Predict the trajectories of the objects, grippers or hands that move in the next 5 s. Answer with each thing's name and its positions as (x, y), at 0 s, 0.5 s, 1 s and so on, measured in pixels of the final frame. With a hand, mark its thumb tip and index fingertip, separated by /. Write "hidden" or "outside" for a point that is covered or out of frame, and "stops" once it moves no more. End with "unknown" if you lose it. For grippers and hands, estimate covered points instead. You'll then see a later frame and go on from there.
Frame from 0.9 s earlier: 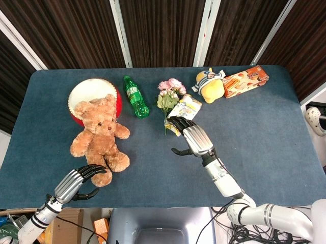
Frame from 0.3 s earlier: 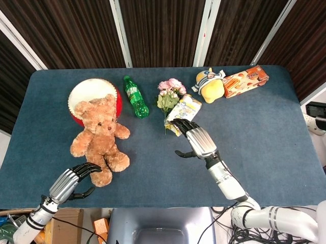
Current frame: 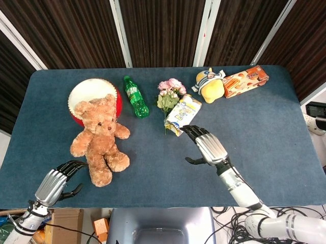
left robot hand: (81, 184)/(87, 164) (46, 178)/(39, 155) (54, 171)/(46, 152) (63, 161)/(55, 146) (72, 158)/(65, 143) (78, 156)/(73, 141) (81, 153)/(75, 138) (77, 151)/(71, 138) stops
right robot hand: (185, 159)/(180, 128) (238, 177)/(234, 148) (270, 180)/(275, 152) (268, 183)/(270, 156) (266, 184)/(268, 157) (266, 184)/(268, 157) (266, 184)/(267, 158) (265, 184)/(267, 158) (264, 185)/(266, 159) stops

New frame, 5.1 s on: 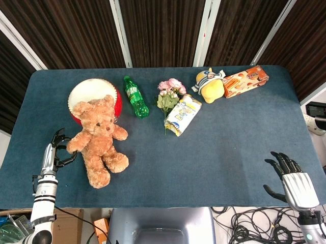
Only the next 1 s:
left robot hand: (77, 151)/(71, 139) (77, 154)/(72, 141) (70, 162)/(59, 152)

